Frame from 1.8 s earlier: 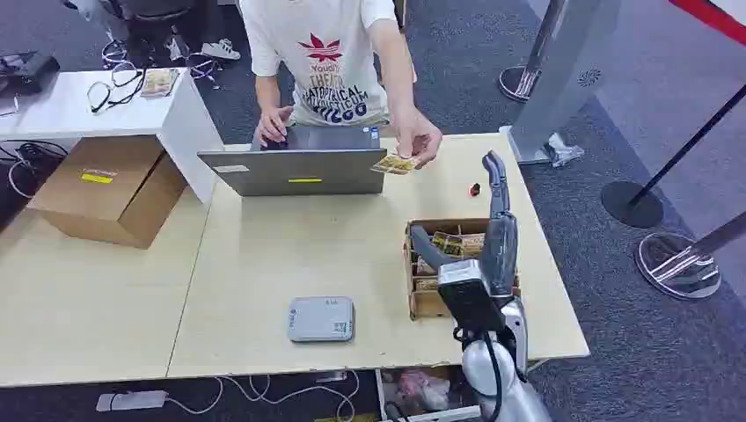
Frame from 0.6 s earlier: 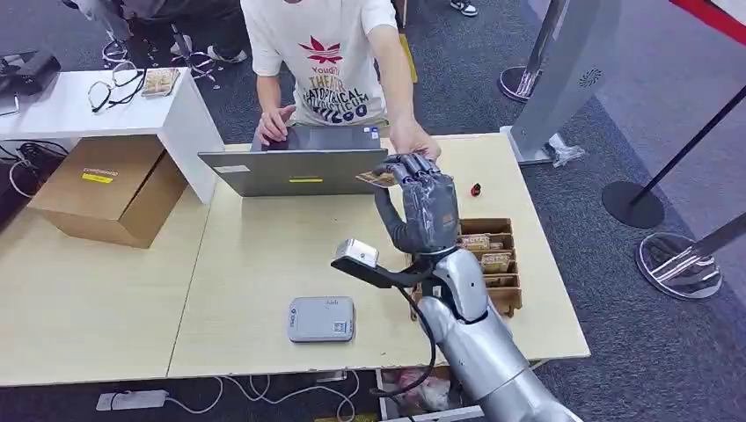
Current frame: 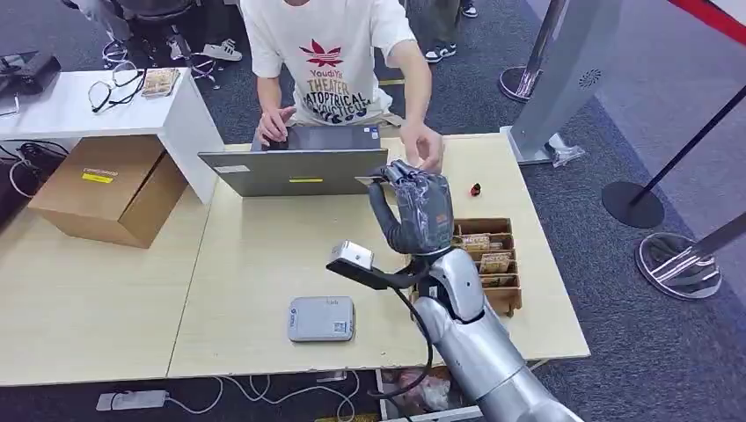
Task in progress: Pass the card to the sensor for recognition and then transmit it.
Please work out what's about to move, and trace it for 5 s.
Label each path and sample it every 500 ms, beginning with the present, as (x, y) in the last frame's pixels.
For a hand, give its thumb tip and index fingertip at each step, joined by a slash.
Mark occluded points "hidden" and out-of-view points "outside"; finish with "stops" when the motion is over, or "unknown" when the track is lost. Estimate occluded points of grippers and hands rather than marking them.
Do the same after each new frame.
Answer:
yellow patterned card: (377, 178) (340, 211) (327, 251) (317, 287) (321, 303) (331, 311) (337, 319) (337, 324) (337, 323) (341, 315) (349, 284)
robot hand: (374, 185)/(374, 175) (342, 206)/(339, 194) (327, 246)/(324, 234) (316, 282)/(312, 269) (321, 296)/(317, 282) (330, 305)/(327, 290) (334, 313)/(332, 297) (332, 318)/(330, 302) (333, 317)/(331, 301) (339, 309)/(337, 293) (349, 278)/(346, 262)
human hand on the right: (414, 162)/(423, 168) (394, 173)/(402, 180) stops

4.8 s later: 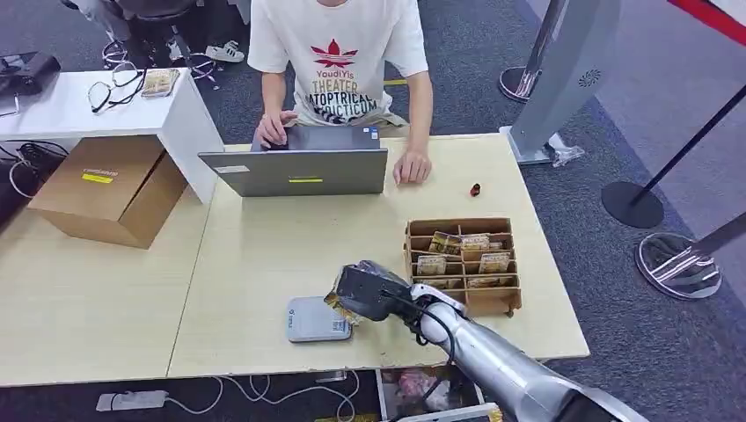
yellow patterned card: (347, 305) (352, 252) (366, 201) (384, 166) (388, 156) (387, 154) hidden hidden hidden hidden (427, 171)
robot hand: (346, 301)/(344, 284) (352, 245)/(350, 229) (367, 191)/(365, 175) (386, 156)/(385, 140) (389, 147)/(389, 133) (388, 147)/(389, 133) (378, 161)/(396, 112) (381, 179)/(406, 109) (402, 202)/(423, 134) (424, 224)/(440, 160) (450, 244)/(462, 181)
human hand on the left: (295, 114)/(284, 136) (295, 114)/(284, 136) (294, 114)/(284, 136) (294, 113)/(284, 136) (294, 113)/(284, 136) (294, 113)/(284, 136) (294, 112)/(284, 132) (297, 112)/(289, 129) (307, 115)/(300, 129) (316, 118)/(311, 128) (315, 122)/(311, 130)
human hand on the right: (395, 175)/(402, 181) (395, 175)/(403, 181) (396, 174)/(404, 180) (392, 157)/(401, 166) (384, 141)/(393, 156) (382, 160)/(389, 181) (408, 144)/(418, 157) (409, 132)/(418, 141) (374, 125)/(377, 134) (338, 119)/(335, 128) (336, 118)/(331, 127)

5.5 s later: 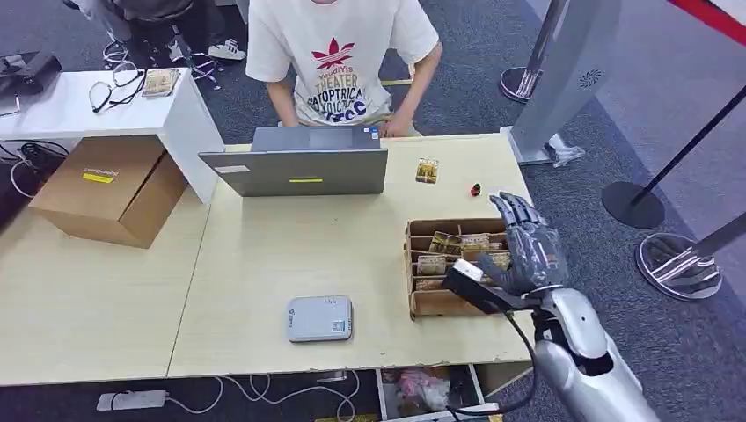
robot hand: (483, 259)/(492, 197) (499, 266)/(503, 229) (496, 268)/(500, 237) (486, 266)/(486, 239) (483, 267)/(481, 238) (483, 266)/(483, 237) (490, 271)/(488, 238) (496, 276)/(492, 241) (499, 277)/(494, 245) (501, 279)/(496, 249) (502, 279)/(500, 254)
human hand on the right: (382, 126)/(385, 136) (386, 124)/(385, 134) (387, 124)/(385, 134) (388, 125)/(386, 135) (386, 122)/(384, 133) (390, 123)/(389, 135) (403, 144)/(416, 153) (414, 165)/(441, 170) stops

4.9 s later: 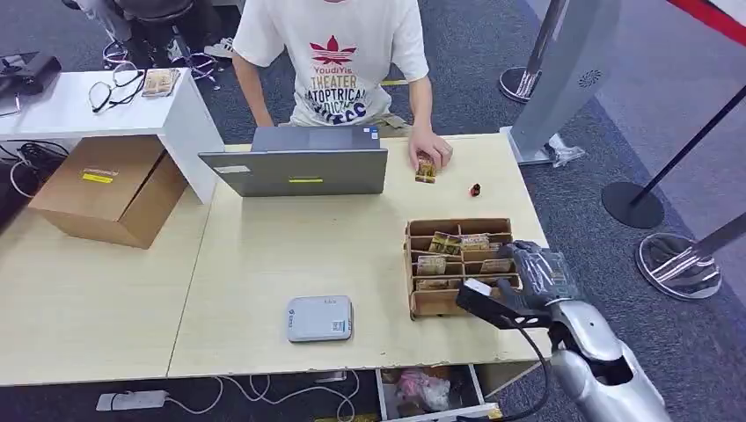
beige printed card: (497, 266) (499, 268) (498, 261) (496, 237) (494, 206) (493, 175) (472, 156) (452, 150) (438, 152) (427, 166) (418, 169)
brown divided organizer box: (463, 267) (463, 267) (462, 267) (460, 259) (460, 256) stops
robot hand: (501, 281)/(499, 252) (504, 273)/(502, 259) (503, 267)/(501, 253) (499, 244)/(497, 230) (500, 211)/(496, 200) (502, 179)/(494, 169) (482, 160)/(474, 151) (462, 154)/(453, 145) (446, 162)/(441, 144) (426, 196)/(439, 142) (424, 203)/(444, 139)
human hand on the right: (415, 166)/(438, 167) (415, 166)/(439, 167) (416, 166)/(439, 166) (418, 164)/(438, 165) (427, 156)/(438, 160) (436, 148)/(437, 156) (442, 146)/(430, 152) (433, 147)/(425, 153) (430, 149)/(426, 155) (427, 152)/(438, 155) (425, 156)/(437, 154)

